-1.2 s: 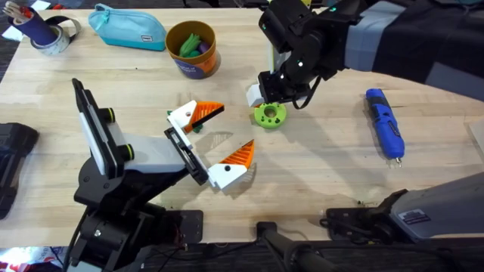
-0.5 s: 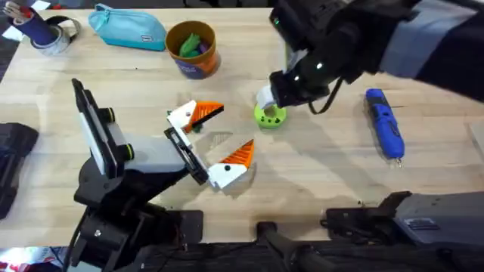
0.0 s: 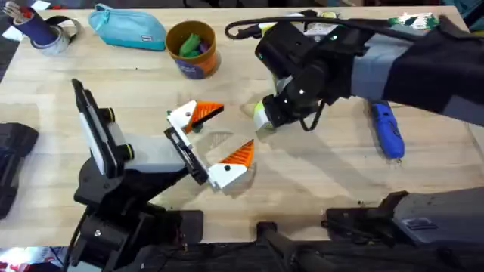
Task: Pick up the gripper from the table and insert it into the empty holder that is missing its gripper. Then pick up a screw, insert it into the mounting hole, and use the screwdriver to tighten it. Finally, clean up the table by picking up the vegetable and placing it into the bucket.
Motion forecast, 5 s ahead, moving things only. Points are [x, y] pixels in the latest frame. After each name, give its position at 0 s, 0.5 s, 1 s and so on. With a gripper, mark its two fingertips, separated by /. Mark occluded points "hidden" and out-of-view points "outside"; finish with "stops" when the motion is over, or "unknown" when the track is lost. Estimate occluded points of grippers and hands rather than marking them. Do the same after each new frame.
robot's right gripper: [267, 123]/[285, 117] [269, 121]/[279, 117] [271, 124]/[278, 121] [274, 123]/[276, 122] [275, 122]/[275, 122] [274, 93]/[274, 93] [221, 95]/[221, 95] [198, 99]/[198, 99] [189, 107]/[189, 107] stops

